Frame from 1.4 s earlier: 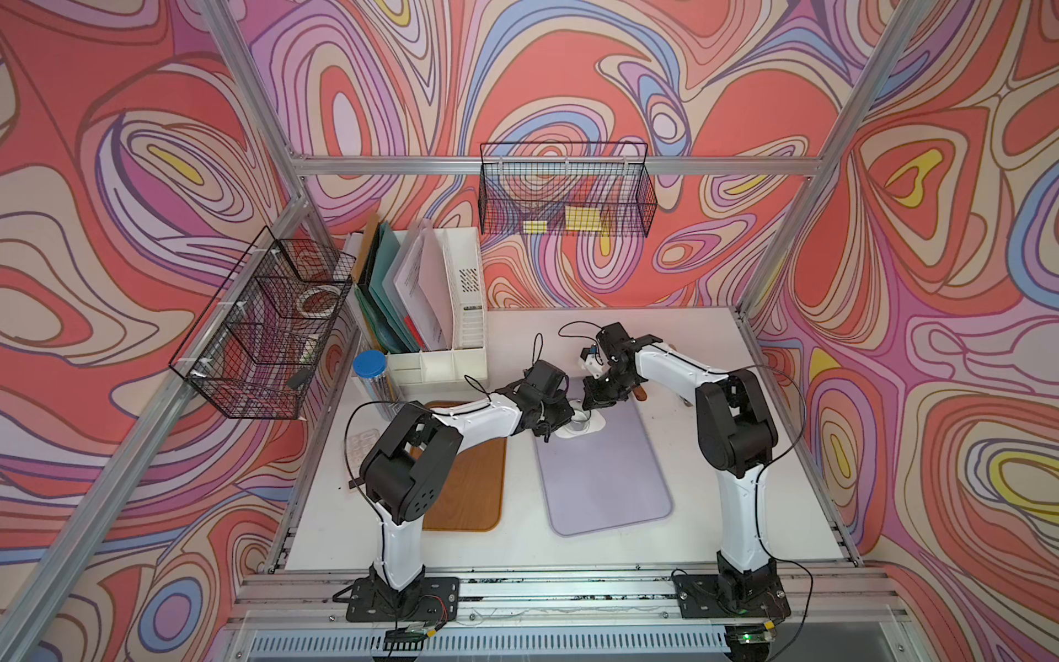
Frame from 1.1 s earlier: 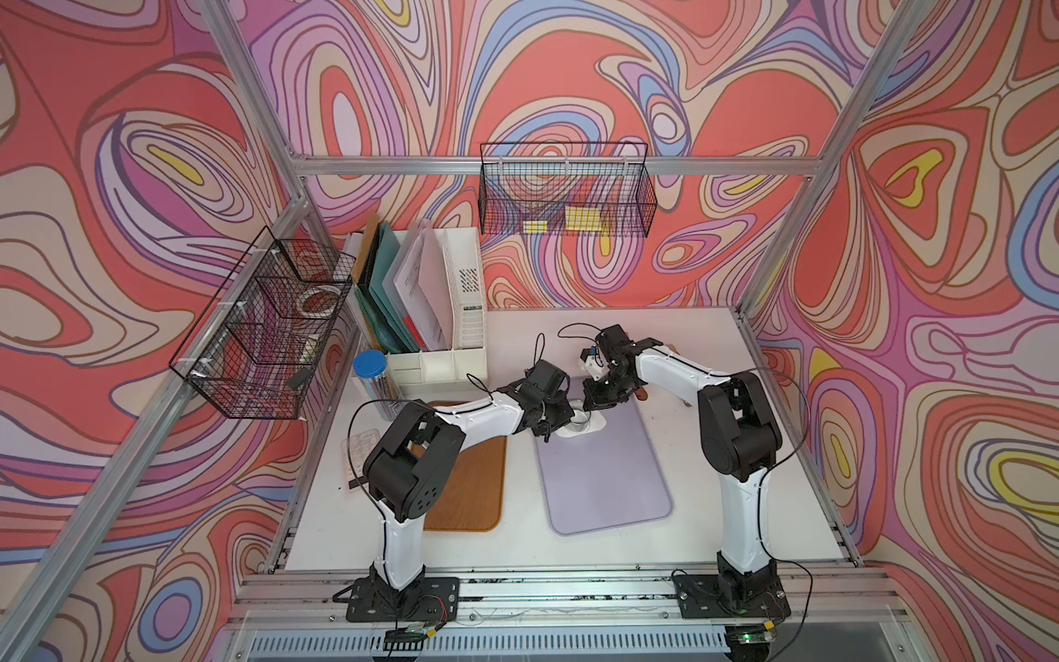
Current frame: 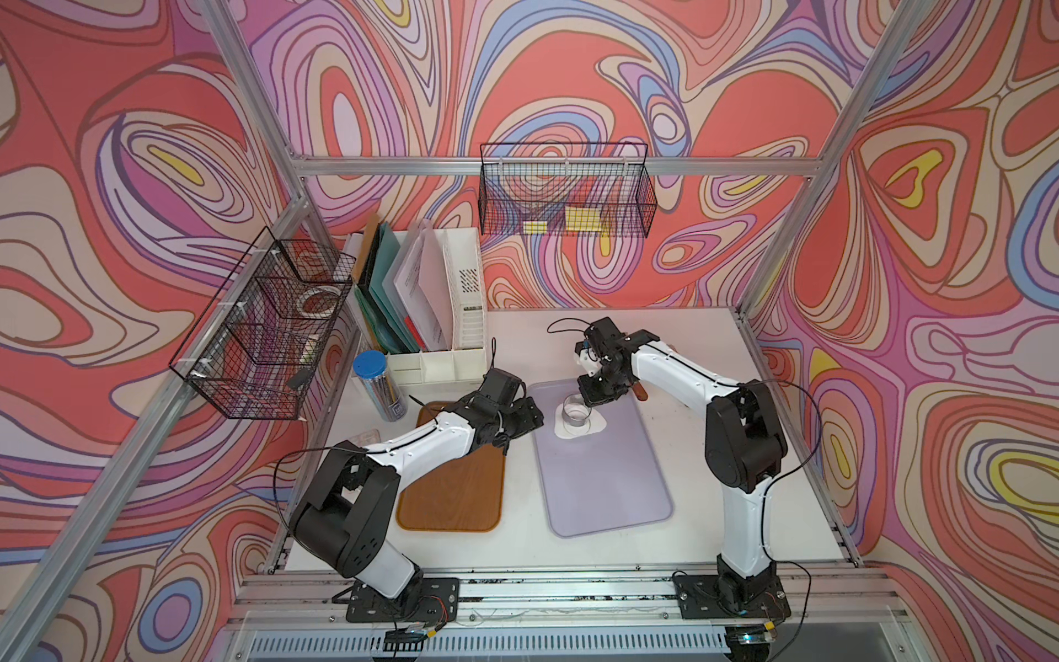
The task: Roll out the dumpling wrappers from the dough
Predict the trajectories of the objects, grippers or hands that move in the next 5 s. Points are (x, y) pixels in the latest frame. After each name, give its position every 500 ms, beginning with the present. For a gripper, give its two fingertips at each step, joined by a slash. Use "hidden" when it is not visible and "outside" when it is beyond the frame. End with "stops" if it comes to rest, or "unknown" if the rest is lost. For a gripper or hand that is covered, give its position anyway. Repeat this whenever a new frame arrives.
robot's left gripper: (517, 429)/(543, 415) (519, 430)/(546, 417) (520, 430)/(547, 417) (521, 430)/(548, 417) (523, 431)/(550, 418) (550, 423)/(567, 417) (560, 420)/(570, 416) (565, 414)/(567, 414) stops

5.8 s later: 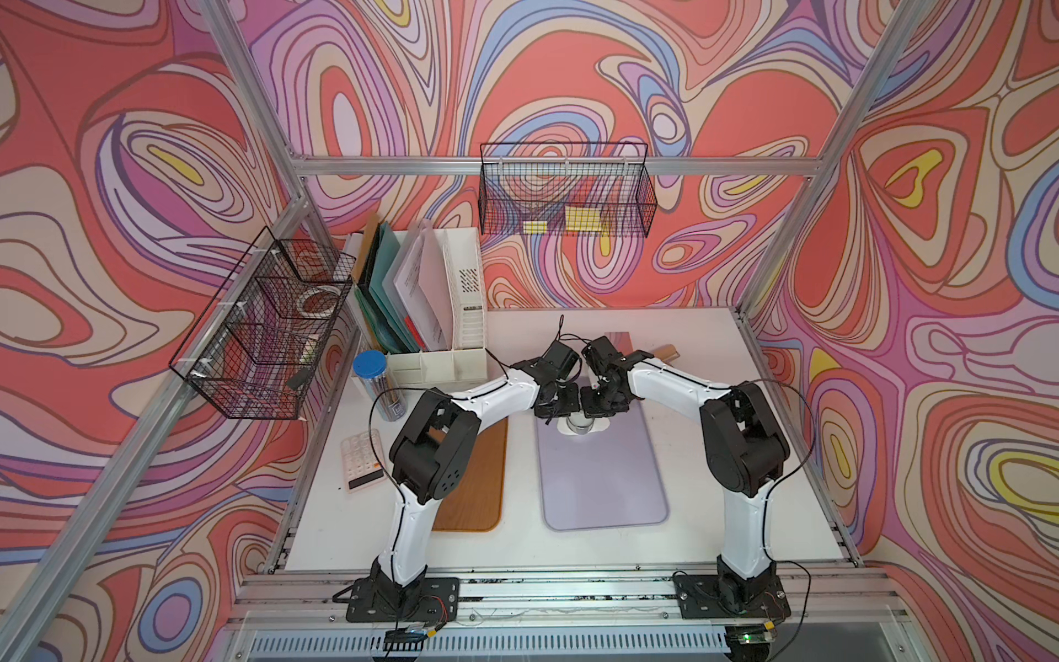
robot's left gripper: (570, 411)/(571, 411) (569, 413)/(570, 413) (568, 414)/(569, 413) (572, 411)/(573, 411) (576, 406)/(577, 406) (564, 421)/(567, 421) (546, 437)/(553, 435) (564, 457)/(565, 457) (559, 446)/(560, 446) (542, 414)/(544, 413) (548, 438)/(549, 438)
robot's right gripper: (590, 416)/(592, 416) (589, 413)/(591, 413) (587, 415)/(589, 415) (591, 418)/(593, 418) (590, 424)/(591, 424) (588, 437)/(589, 437) stops

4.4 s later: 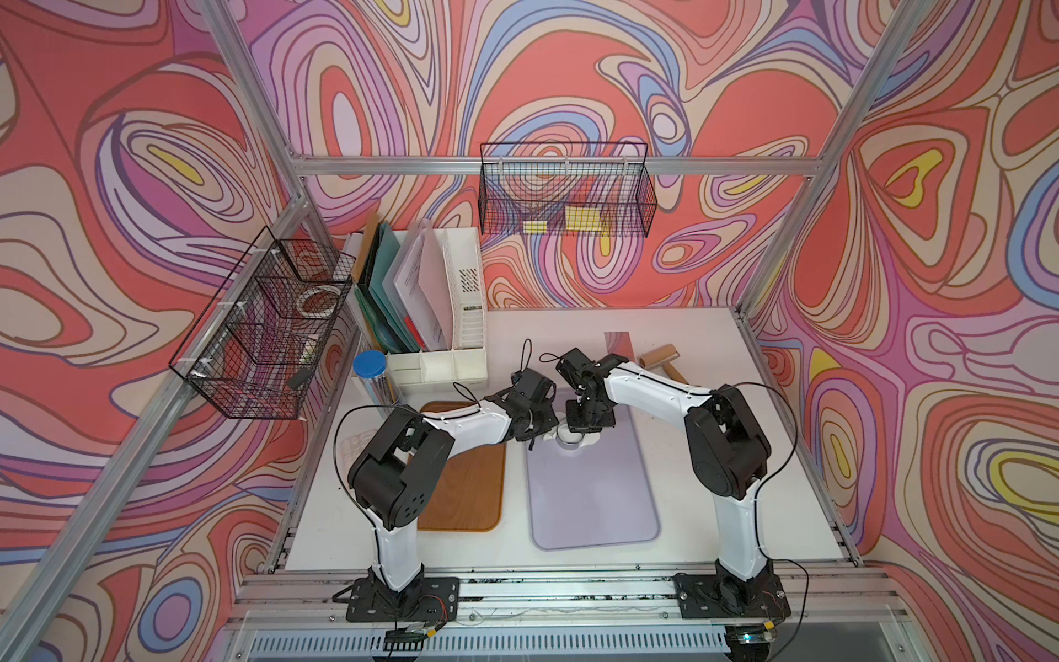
metal ring cutter: (569, 437) (569, 437) (569, 437) (569, 437) (569, 441) (569, 442) (570, 444) (570, 447) (571, 450) (564, 458) (568, 465)
round dough wrapper: (569, 437) (569, 437) (569, 437) (569, 437) (569, 441) (569, 442) (570, 444) (570, 447) (571, 450) (564, 460) (568, 467)
robot's left gripper: (547, 421)/(548, 421) (544, 424)/(547, 423) (555, 443)/(556, 443) (557, 412)/(558, 412) (535, 408)/(539, 406) (546, 437)/(548, 436) (564, 417)/(565, 417) (552, 412)/(561, 408) (509, 426)/(524, 421) (512, 454)/(530, 451) (515, 455)/(533, 452)
robot's right gripper: (583, 432)/(585, 432) (583, 434)/(585, 433) (584, 434)/(585, 434) (584, 433)/(585, 433) (584, 438)/(585, 438) (583, 438)/(585, 438) (585, 439)/(587, 439) (584, 441)/(586, 440) (583, 447)/(585, 446) (575, 454)/(577, 453) (579, 460)/(581, 459)

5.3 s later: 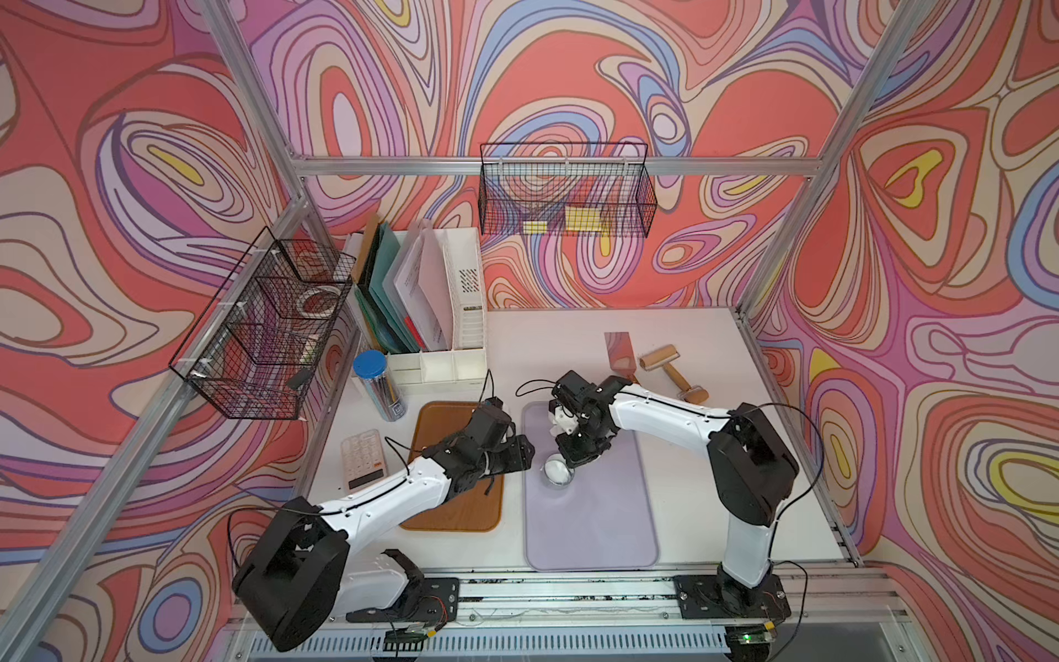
metal scraper with wooden handle: (624, 361) (624, 361) (624, 361) (624, 361) (624, 361) (624, 361) (624, 361) (625, 361) (628, 362) (635, 365) (643, 371)
robot's left gripper: (512, 453)/(534, 450) (503, 453)/(531, 448) (505, 455)/(534, 451) (506, 463)/(535, 460) (506, 466)/(535, 463) (505, 469)/(535, 467) (507, 462)/(538, 463) (524, 441)/(556, 453) (532, 438)/(561, 455) (561, 445)/(572, 461) (563, 456)/(570, 469)
robot's right gripper: (569, 465)/(570, 464) (569, 462)/(571, 462) (581, 470)/(582, 470) (571, 467)/(572, 467) (577, 471)/(579, 472) (577, 469)/(579, 469) (566, 445)/(588, 440) (634, 375)/(650, 393) (623, 386)/(625, 391) (639, 391)/(642, 395) (650, 409)/(653, 413)

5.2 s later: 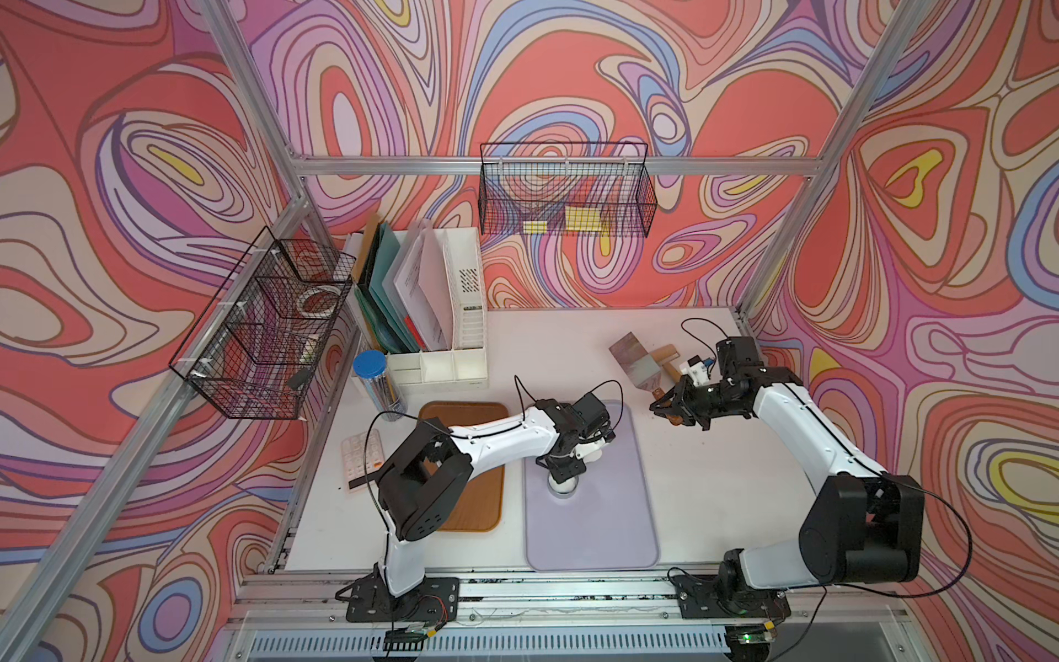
metal ring cutter: (563, 480) (557, 475) (551, 470) (544, 462) (544, 462) (547, 460) (548, 460) (551, 461) (555, 463) stops
round dough wrapper: (563, 480) (557, 476) (551, 472) (546, 463) (546, 463) (548, 462) (548, 462) (551, 463) (555, 465) (558, 468) (559, 474)
metal scraper with wooden handle: (645, 374) (642, 402) (639, 430) (632, 458) (622, 468) (622, 476) stops
robot's left gripper: (561, 460)/(567, 472) (562, 461)/(563, 463) (541, 462)/(543, 463) (533, 463)/(535, 463) (532, 466)/(534, 465) (534, 466)/(536, 466) (534, 467)/(536, 466) (538, 466)/(540, 465) (541, 466)/(543, 466) stops
robot's right gripper: (651, 407)/(655, 411) (654, 414)/(658, 418) (651, 466)/(657, 469) (654, 492)/(660, 496) (644, 499)/(650, 502) stops

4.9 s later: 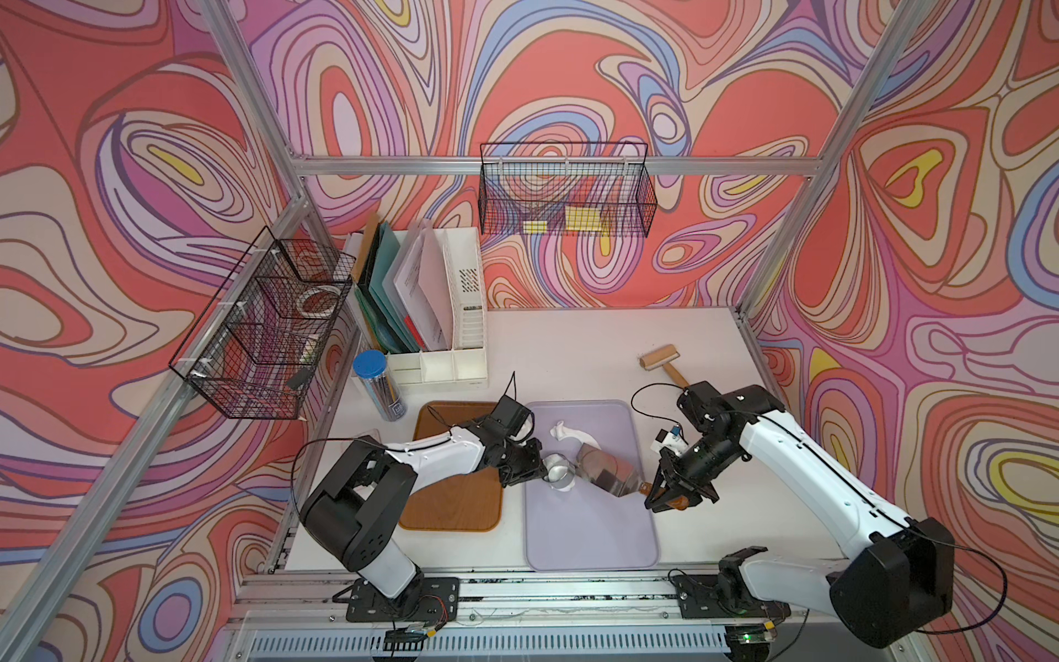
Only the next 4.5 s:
purple mat: (587, 483) (587, 483) (587, 483) (587, 483) (587, 483) (587, 483) (587, 483) (588, 471) (589, 456) (590, 442)
metal ring cutter: (558, 470) (558, 470) (552, 467) (545, 452) (546, 395) (553, 375) (553, 375) (552, 370) (552, 363) (551, 356)
white dough sheet: (577, 442) (577, 442) (577, 442) (577, 442) (577, 442) (577, 442) (577, 442) (578, 431) (579, 418) (581, 405)
round dough wrapper: (559, 473) (559, 475) (561, 477) (563, 478) (563, 478) (563, 478) (563, 478) (564, 467) (567, 452) (569, 438)
metal scraper with wooden handle: (624, 478) (622, 482) (622, 483) (622, 480) (621, 463) (620, 448) (622, 439) (618, 432) (612, 426) (607, 420)
robot's left gripper: (544, 474)/(546, 473) (544, 475)/(546, 474) (542, 475)/(544, 474) (530, 463)/(532, 462) (529, 394)/(532, 393) (539, 371)/(541, 371) (522, 384)/(542, 384) (516, 460)/(531, 460) (536, 435)/(538, 435) (525, 416)/(539, 415)
robot's right gripper: (647, 506)/(653, 510) (645, 510)/(651, 513) (647, 513)/(653, 516) (647, 508)/(653, 511) (645, 496)/(651, 499) (643, 482)/(648, 485) (640, 475)/(646, 478) (635, 466)/(640, 468) (636, 468)/(641, 470) (627, 460)/(632, 462)

